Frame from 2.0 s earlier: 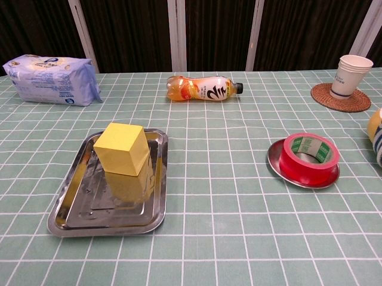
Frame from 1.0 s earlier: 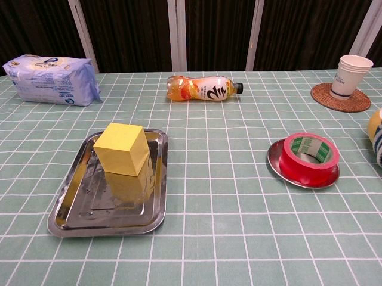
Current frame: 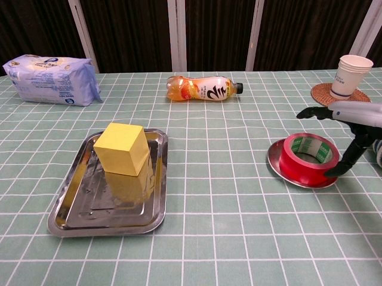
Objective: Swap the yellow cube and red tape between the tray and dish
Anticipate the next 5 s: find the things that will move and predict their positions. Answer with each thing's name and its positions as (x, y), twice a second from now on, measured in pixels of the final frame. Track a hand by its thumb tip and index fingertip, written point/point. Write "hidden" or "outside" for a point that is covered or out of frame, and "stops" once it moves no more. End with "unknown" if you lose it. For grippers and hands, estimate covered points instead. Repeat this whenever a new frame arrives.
red tape roll: (309, 159) (308, 159) (298, 150) (242, 120) (223, 139) stops
yellow cube: (122, 149) (122, 149) (122, 149) (122, 149) (122, 149) (122, 149) (122, 149) (122, 149) (125, 145) (142, 132) (198, 145)
left robot hand: outside outside outside outside outside outside outside (65, 145)/(100, 88) (115, 162)/(145, 114) (144, 149)/(164, 115) (196, 164)/(224, 127)
right robot hand: (325, 175)/(297, 117) (315, 177)/(290, 132) (303, 167)/(283, 125) (245, 136)/(227, 96) (223, 154)/(209, 118) (247, 144)/(224, 91) (367, 116)/(340, 45) outside outside outside outside

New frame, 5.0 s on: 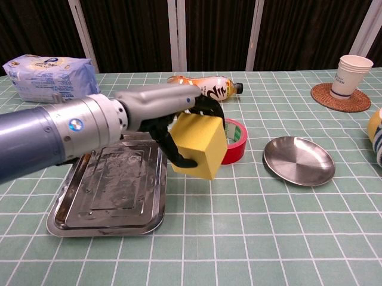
red tape roll: (223, 141) (223, 141) (223, 141) (223, 141) (223, 141) (224, 143) (224, 129) (173, 101) (115, 142) (113, 160) (113, 160)
yellow cube: (198, 145) (211, 178) (214, 184) (214, 184) (212, 186) stops
left robot hand: (196, 164)/(224, 127) (203, 208)/(235, 156) (214, 177)/(248, 122) (224, 152)/(251, 100) (222, 160)/(251, 113) (219, 163)/(247, 120) (227, 149)/(246, 110) (174, 123)/(198, 81) (111, 164)/(142, 125) (109, 176)/(146, 130) (54, 124)/(89, 52)

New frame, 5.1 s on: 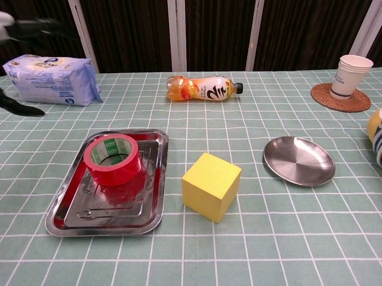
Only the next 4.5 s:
yellow cube: (211, 187) (211, 187) (211, 187) (213, 188) (223, 185) (253, 154) (295, 143) (305, 147) stops
right robot hand: outside (290, 194)/(235, 116) (236, 217)/(187, 147) (229, 212)/(187, 151) (233, 200)/(204, 159) (262, 167)/(238, 128) (304, 152)/(283, 119) (314, 154)/(287, 109) (349, 151)/(311, 97) outside

